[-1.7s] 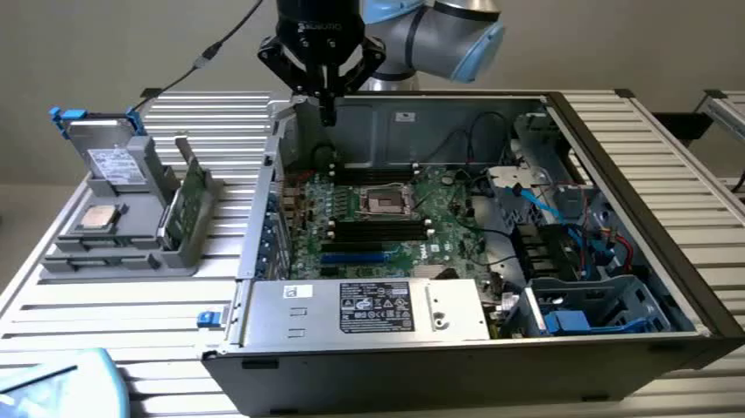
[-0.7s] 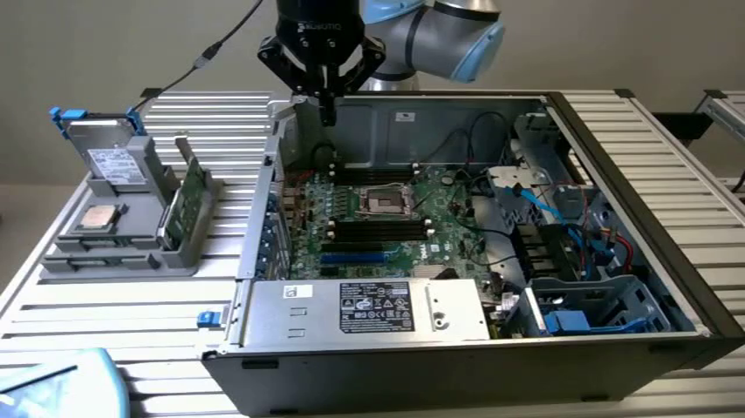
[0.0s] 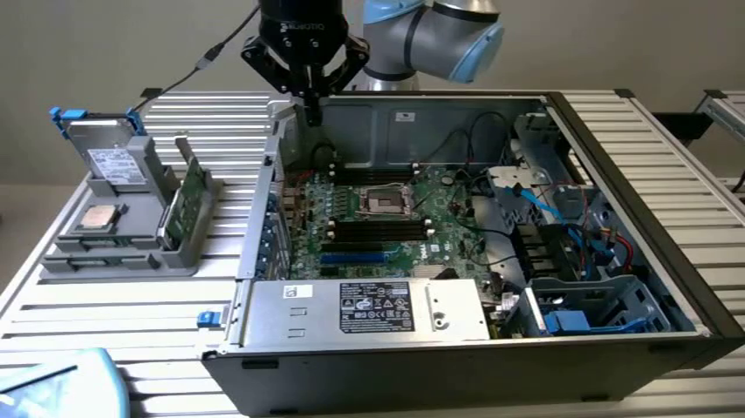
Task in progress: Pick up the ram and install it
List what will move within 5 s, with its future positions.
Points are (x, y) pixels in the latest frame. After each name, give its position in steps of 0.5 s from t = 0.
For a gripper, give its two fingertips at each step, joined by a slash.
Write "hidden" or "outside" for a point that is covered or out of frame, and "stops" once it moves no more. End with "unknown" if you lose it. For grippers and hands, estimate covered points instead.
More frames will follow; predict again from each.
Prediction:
gripper: (312, 119)/(312, 119) (292, 120)/(292, 120) (272, 120)/(271, 120) (252, 121)/(252, 121) (233, 123)/(232, 123) (213, 124)/(213, 124) (194, 127)/(194, 127) (176, 132)/(175, 132) (160, 136)/(159, 136) (147, 140)/(147, 140) (135, 144)/(135, 144)

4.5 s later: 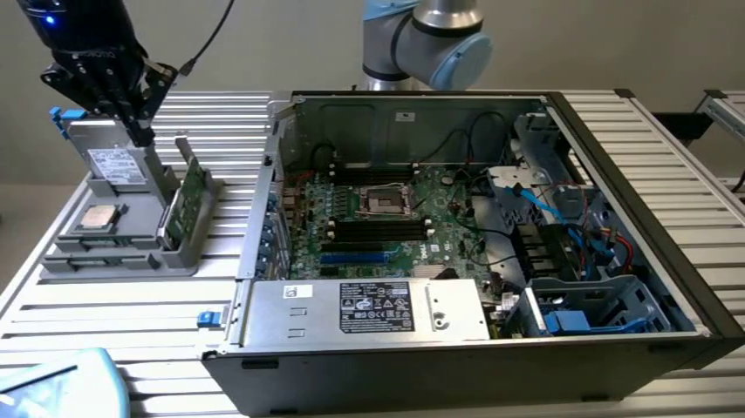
gripper: (147, 140)/(147, 140) (135, 144)/(135, 144) (126, 148)/(126, 148) (119, 152)/(119, 152) (113, 155)/(113, 155) (107, 157)/(107, 157) (102, 161)/(101, 161) (96, 164)/(96, 164) (90, 167)/(90, 167) (85, 171)/(84, 171) (79, 175)/(78, 175)

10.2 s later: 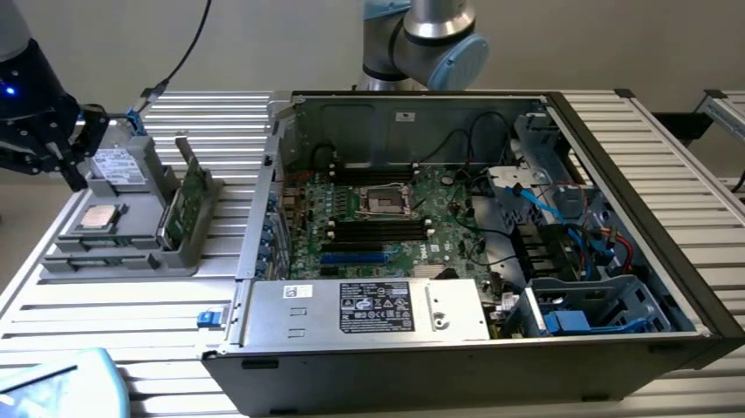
gripper: (79, 184)/(78, 184) (78, 186)/(78, 186) (78, 188)/(77, 188) (77, 190)/(77, 190) (77, 192)/(77, 192) (77, 194)/(77, 194) (77, 196)/(77, 197) (77, 199)/(77, 199) (78, 203)/(78, 203) (79, 207)/(78, 207) (77, 210)/(77, 210)

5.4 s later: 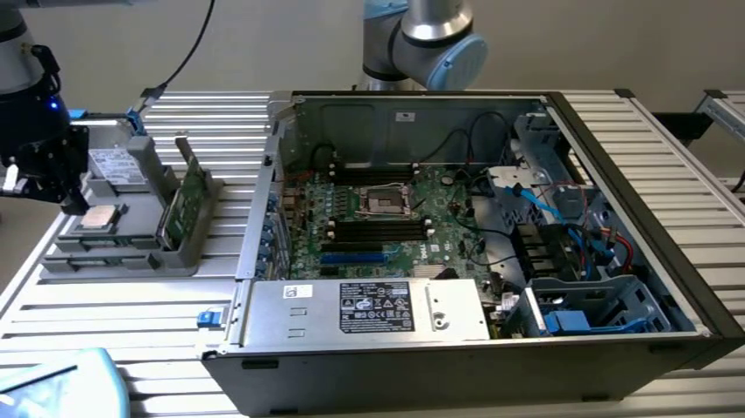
gripper: (77, 210)/(77, 210) (81, 205)/(73, 216) (83, 204)/(72, 220) (85, 209)/(74, 224) (87, 214)/(77, 229) (85, 218)/(76, 233) (84, 222)/(75, 237) (85, 224)/(77, 240) (85, 228)/(78, 243) (86, 233)/(79, 249) (88, 238)/(82, 253)

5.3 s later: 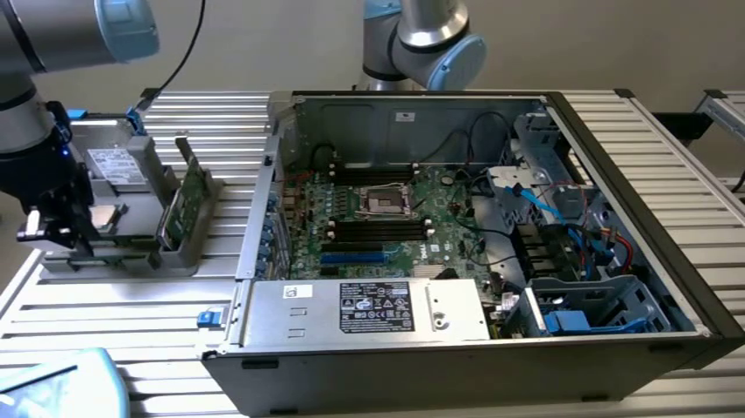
gripper: (90, 240)/(84, 255) (95, 243)/(90, 259) (99, 247)/(94, 262) (102, 250)/(97, 266) (105, 249)/(101, 265) (105, 251)/(101, 266) (106, 252)/(102, 268) (106, 253)/(102, 268) (107, 253)/(102, 268) (106, 256)/(103, 266) (105, 259)/(104, 262)

